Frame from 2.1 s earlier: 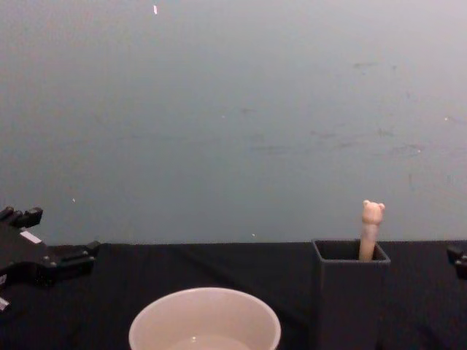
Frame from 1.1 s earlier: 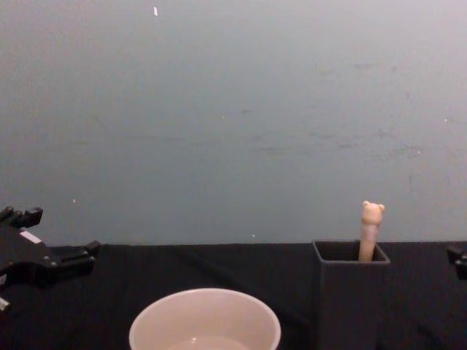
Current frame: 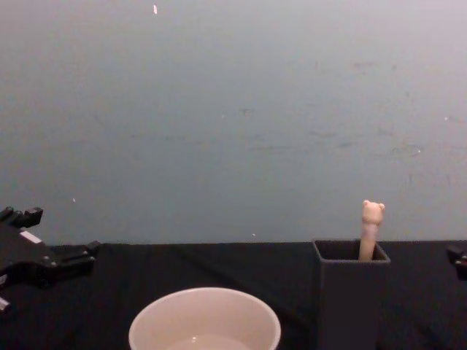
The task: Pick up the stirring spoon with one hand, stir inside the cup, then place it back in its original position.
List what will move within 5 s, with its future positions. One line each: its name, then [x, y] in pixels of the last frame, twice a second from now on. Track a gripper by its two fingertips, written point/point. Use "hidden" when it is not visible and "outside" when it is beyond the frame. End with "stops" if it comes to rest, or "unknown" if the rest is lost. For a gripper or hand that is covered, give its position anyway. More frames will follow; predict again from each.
metal spoon with peach bear-shaped handle: [363, 276] [363, 276] [363, 276] [363, 276] [363, 276] [363, 276] [363, 276] [363, 276] [362, 274] [359, 242] [369, 172]
robot's right gripper: [456, 254]/outside [450, 251]/outside [431, 238]/outside [394, 238]/[436, 219] [357, 231]/[396, 213] [341, 233]/[381, 215] [343, 232]/[379, 216] [353, 227]/[371, 219] [360, 226]/[368, 222] [360, 190]/[369, 187] [379, 110]/[388, 108]

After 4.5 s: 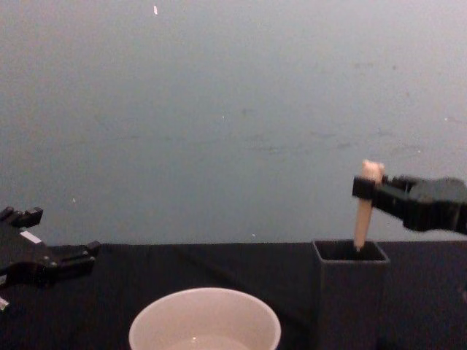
metal spoon with peach bear-shaped handle: [359, 242] [369, 172] [335, 144] [261, 198] [220, 260] [211, 289] [219, 294] [238, 296] [220, 316] [194, 303] [206, 302]
robot's right gripper: [360, 190]/[369, 187] [379, 110]/[388, 108] [345, 80]/[354, 79] [259, 133]/[268, 128] [216, 202]/[226, 193] [204, 235]/[214, 226] [211, 243]/[220, 233] [232, 243]/[241, 233] [213, 259]/[222, 247] [187, 247]/[197, 236] [210, 226]/[220, 217]

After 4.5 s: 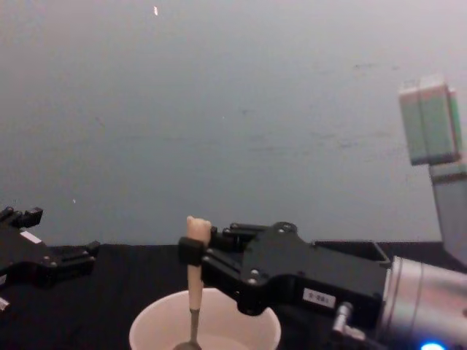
metal spoon with peach bear-shaped handle: [194, 303] [206, 302] [217, 301] [221, 299] [197, 289] [216, 279] [237, 282] [221, 303] [201, 304] [209, 285] [227, 282]
robot's right gripper: [187, 247]/[197, 236] [210, 226]/[220, 217] [235, 230]/[244, 221] [212, 243]/[222, 232] [185, 235]/[195, 226] [210, 223]/[220, 215] [236, 225]/[245, 217] [219, 248]/[229, 238] [183, 248]/[194, 239] [192, 227]/[203, 219] [222, 229]/[232, 221]

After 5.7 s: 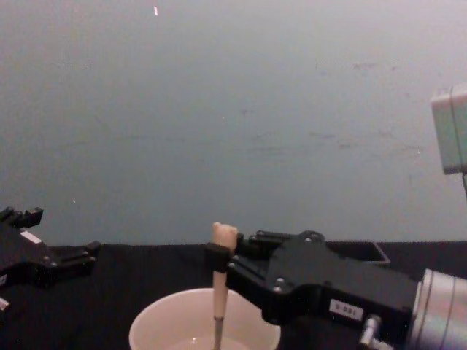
metal spoon with peach bear-shaped handle: [218, 310] [188, 306] [200, 282] [223, 279] [228, 282] [241, 243] [282, 190] [336, 139] [340, 174] [344, 209] [348, 244]
robot's right gripper: [213, 252]/[223, 243] [181, 249]/[192, 240] [189, 229]/[200, 221] [221, 224]/[231, 217] [220, 230]/[230, 223] [234, 190]/[245, 183] [278, 115]/[288, 109] [344, 77]/[354, 73] [376, 97]/[385, 91] [364, 132]/[372, 126] [347, 188]/[354, 182]

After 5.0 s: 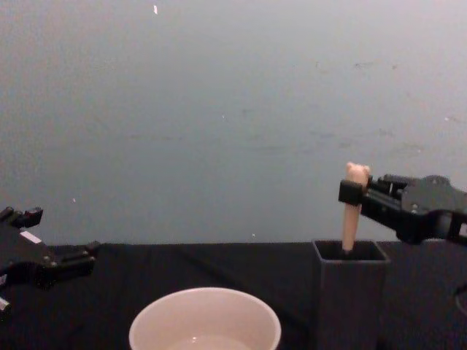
metal spoon with peach bear-shaped handle: [348, 244] [346, 258] [344, 272] [344, 279] [350, 276] [356, 277] [360, 277] stops
robot's right gripper: [347, 188]/[354, 182] [339, 220]/[347, 214] [338, 232]/[346, 225] [333, 233]/[348, 221] [324, 239]/[355, 214] [325, 221]/[361, 195] [387, 132]/[436, 116] [401, 214]/[453, 199] [393, 236]/[443, 220] stops

